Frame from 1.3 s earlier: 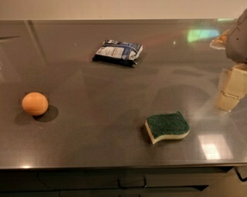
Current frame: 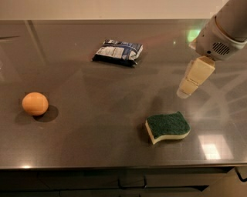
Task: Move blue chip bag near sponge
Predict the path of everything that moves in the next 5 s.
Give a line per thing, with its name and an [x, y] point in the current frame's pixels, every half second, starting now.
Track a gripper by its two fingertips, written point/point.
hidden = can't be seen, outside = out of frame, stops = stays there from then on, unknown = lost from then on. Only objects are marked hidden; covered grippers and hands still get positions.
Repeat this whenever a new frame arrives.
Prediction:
blue chip bag: [118, 53] [118, 53] [118, 53] [118, 53] [118, 53] [118, 53] [118, 53] [115, 53] [112, 53] [111, 50] [116, 47]
robot gripper: [181, 97]/[181, 86] [164, 85]/[165, 76] [152, 78]/[154, 68] [143, 72]/[146, 62] [136, 65]/[139, 56] [130, 64]/[133, 54] [125, 65]/[128, 55] [123, 65]/[126, 55] [123, 63]/[125, 56] [125, 59]/[126, 56] [129, 56]/[130, 54]

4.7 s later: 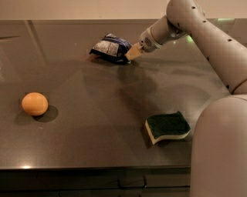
blue chip bag: [112, 49] [117, 48] [122, 48] [126, 56] [129, 65] [134, 72] [142, 78] [151, 84] [157, 88] [153, 91] [148, 94]
robot gripper: [126, 57]/[127, 55] [131, 56]/[132, 54] [137, 56]/[138, 54] [142, 64]/[143, 61] [147, 72]/[148, 69] [154, 79]/[154, 76] [163, 84]/[163, 81] [172, 90]/[172, 86] [180, 95]/[179, 92] [176, 101]/[176, 94] [173, 106]/[173, 96]

